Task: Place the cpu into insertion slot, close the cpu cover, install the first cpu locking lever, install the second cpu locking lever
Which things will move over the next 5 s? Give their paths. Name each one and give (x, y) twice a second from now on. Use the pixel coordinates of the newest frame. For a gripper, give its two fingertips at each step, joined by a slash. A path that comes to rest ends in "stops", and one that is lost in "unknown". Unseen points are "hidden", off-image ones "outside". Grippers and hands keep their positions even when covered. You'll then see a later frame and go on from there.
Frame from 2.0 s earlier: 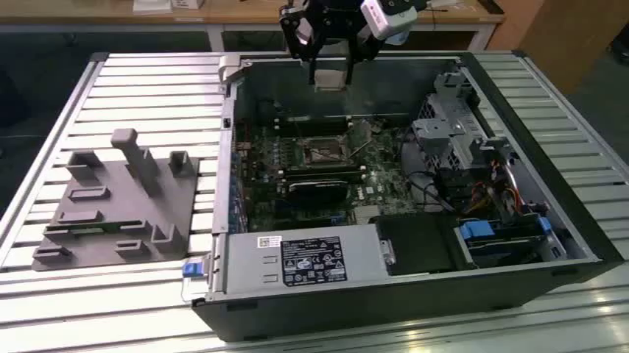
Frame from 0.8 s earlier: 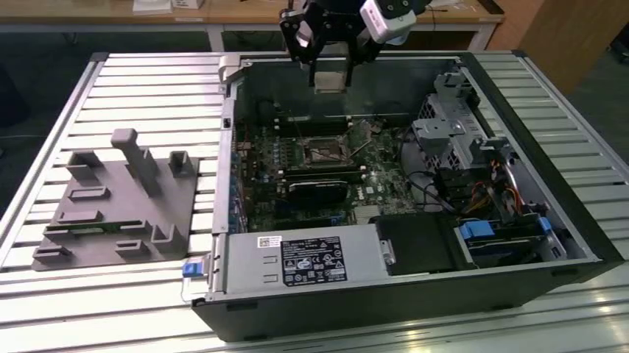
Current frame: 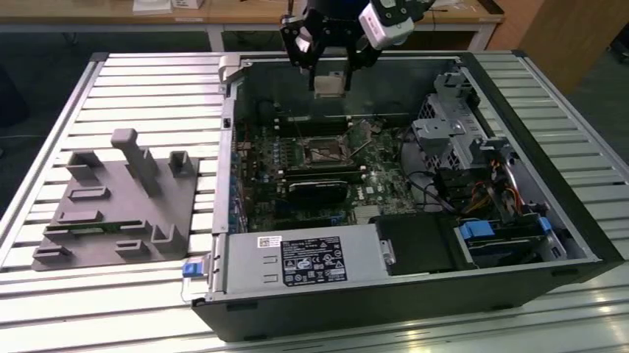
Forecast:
square silver CPU: (329, 86) (329, 90) (328, 93) (328, 97) (327, 100) (327, 103) (327, 106) (327, 109) (326, 112) (326, 117) (326, 120)
gripper: (342, 95)/(314, 95) (342, 98)/(313, 98) (342, 101)/(313, 101) (341, 104)/(313, 104) (341, 107)/(313, 108) (340, 110)/(313, 110) (340, 113)/(313, 113) (339, 115)/(312, 116) (339, 118)/(312, 119) (339, 122)/(312, 123) (338, 126)/(312, 126)

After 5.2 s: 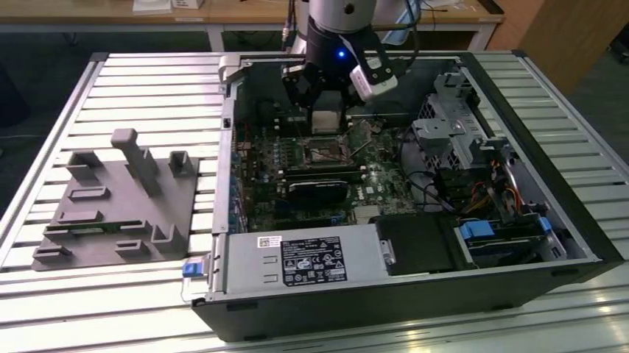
square silver CPU: (325, 121) (325, 124) (325, 128) (325, 131) (324, 134) (324, 137) stops
gripper: (338, 127)/(312, 128) (337, 131)/(312, 131) (337, 134)/(311, 134) (336, 137)/(311, 137) (336, 140)/(311, 140) (336, 143)/(311, 143) (335, 144)/(311, 144) stops

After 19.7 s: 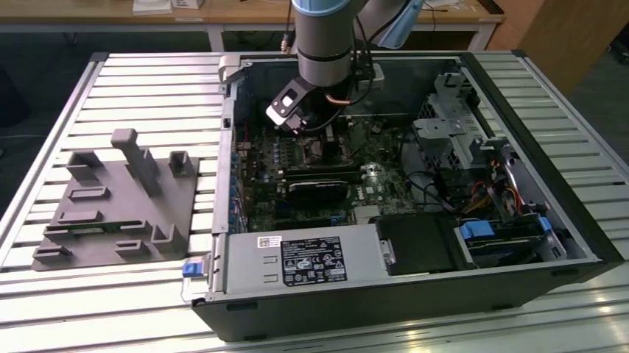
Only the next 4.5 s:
gripper: (327, 164)/(324, 147) (327, 164)/(324, 147) (327, 165)/(324, 147) (327, 165)/(324, 145) (328, 162)/(325, 142) (328, 158)/(325, 138) (328, 158)/(325, 138) (328, 156)/(325, 140) (328, 153)/(326, 143) (327, 149)/(327, 148)

